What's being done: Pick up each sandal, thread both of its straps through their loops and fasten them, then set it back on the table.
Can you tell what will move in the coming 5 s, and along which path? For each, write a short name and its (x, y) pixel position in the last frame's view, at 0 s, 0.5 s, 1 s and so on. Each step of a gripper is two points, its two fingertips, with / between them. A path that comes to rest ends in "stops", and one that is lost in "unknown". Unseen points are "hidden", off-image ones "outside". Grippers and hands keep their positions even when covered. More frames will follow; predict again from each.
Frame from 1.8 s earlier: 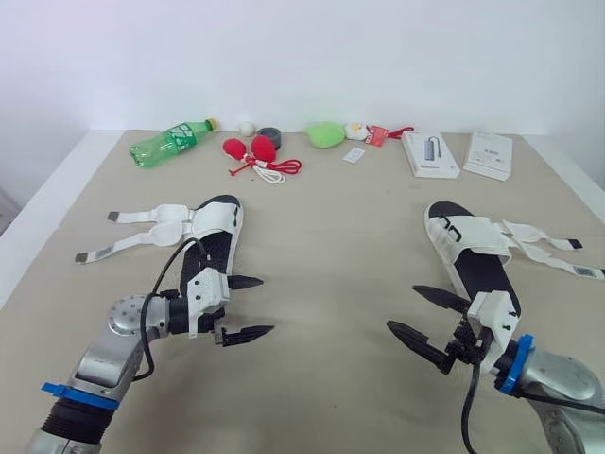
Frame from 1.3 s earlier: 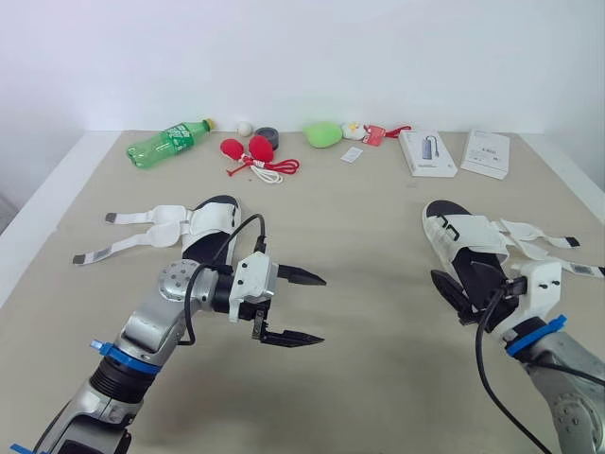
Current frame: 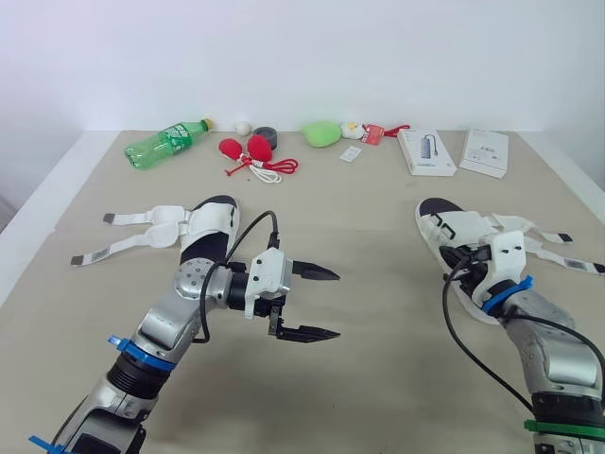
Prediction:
black and white strap sandal: (467, 256) (372, 276) (360, 297) stops
left gripper: (340, 278)/(340, 335) (320, 270)/(318, 322) (308, 276)/(306, 328) (296, 280)/(297, 330) (297, 278)/(299, 327) (296, 280)/(297, 323) (301, 304)/(300, 308) stops
right gripper: (448, 251)/(440, 248) (380, 289)/(373, 296) (375, 317)/(368, 325) (371, 322)/(365, 329) (375, 319)/(368, 333) (398, 291)/(392, 340) (370, 228)/(360, 235) (349, 226)/(340, 223) (343, 222)/(337, 217) (339, 212)/(336, 211) (335, 214)/(335, 223)

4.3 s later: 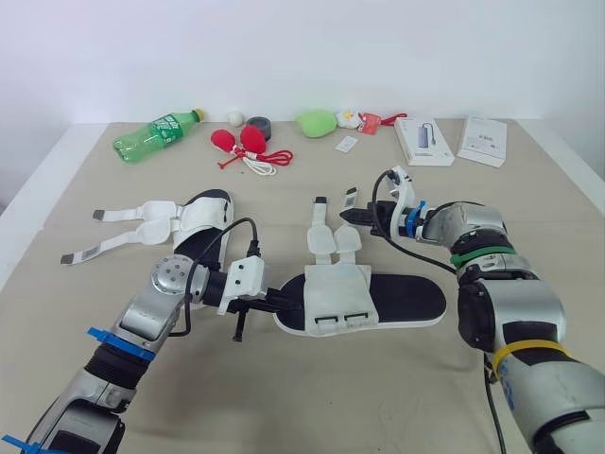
right gripper: (342, 218)/(338, 215) (334, 201)/(330, 203) (338, 240)/(345, 263) (358, 275)/(368, 314) (375, 297)/(377, 339) (359, 312)/(349, 345) (349, 331)/(341, 345) (346, 281)/(343, 280) (348, 276)/(345, 273) (351, 287)/(348, 285) (349, 291)/(346, 289)

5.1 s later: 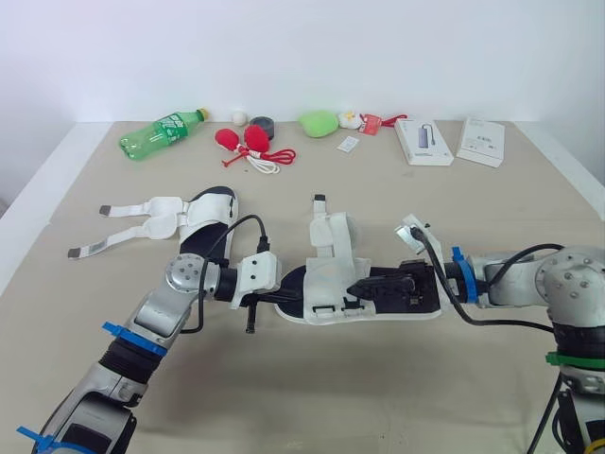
right gripper: (349, 291)/(346, 289) (350, 300)/(347, 300) (350, 262)/(339, 273) (340, 268)/(336, 269) (345, 279)/(342, 278) (350, 289)/(347, 287) (367, 303)/(361, 310) (369, 316)/(363, 323) (365, 328)/(361, 331) (362, 340)/(359, 340) (366, 365)/(363, 365)

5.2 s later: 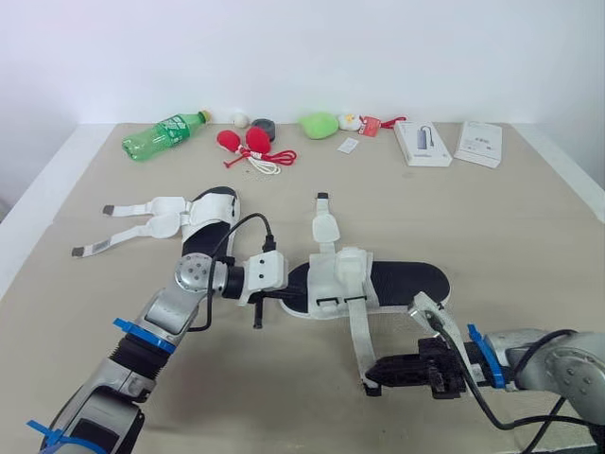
right gripper: (368, 375)/(365, 375) (395, 296)/(395, 358) (366, 322)/(386, 354) (343, 324)/(359, 344) (346, 328)/(349, 331) (341, 281)/(341, 284) (340, 253)/(337, 257) (349, 234)/(339, 250) (351, 213)/(336, 238) (335, 236)/(331, 241) (344, 240)/(342, 245)

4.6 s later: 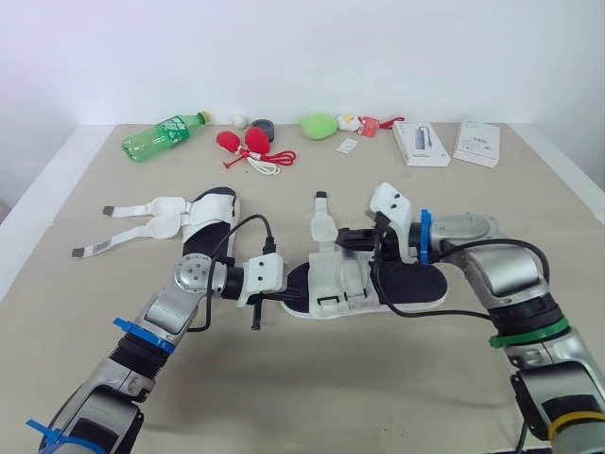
right gripper: (337, 236)/(335, 241) (346, 242)/(343, 246) (342, 228)/(333, 232) (319, 218)/(302, 216) (303, 211)/(289, 205) (297, 198)/(290, 194) (292, 219)/(292, 220) (294, 253)/(302, 268) (329, 274)/(343, 314) (360, 302)/(360, 343) (336, 322)/(323, 341)

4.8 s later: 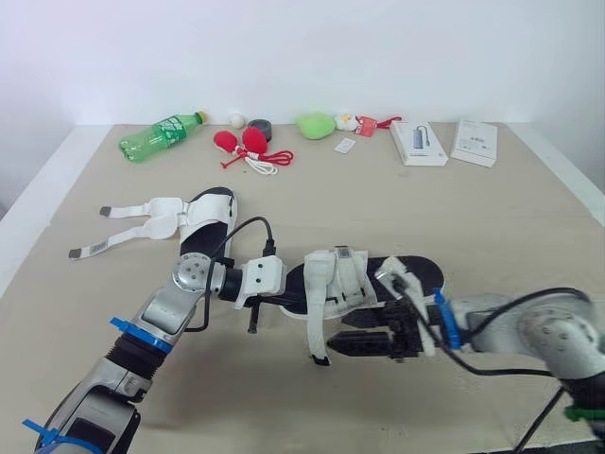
right gripper: (341, 320)/(326, 342) (328, 326)/(319, 338) (314, 332)/(311, 333) (321, 277)/(318, 275) (323, 289)/(320, 288) (324, 290)/(321, 289) (326, 294)/(324, 294) (326, 299)/(323, 299) (327, 291)/(321, 297) (328, 275)/(320, 285) (326, 281)/(322, 282)

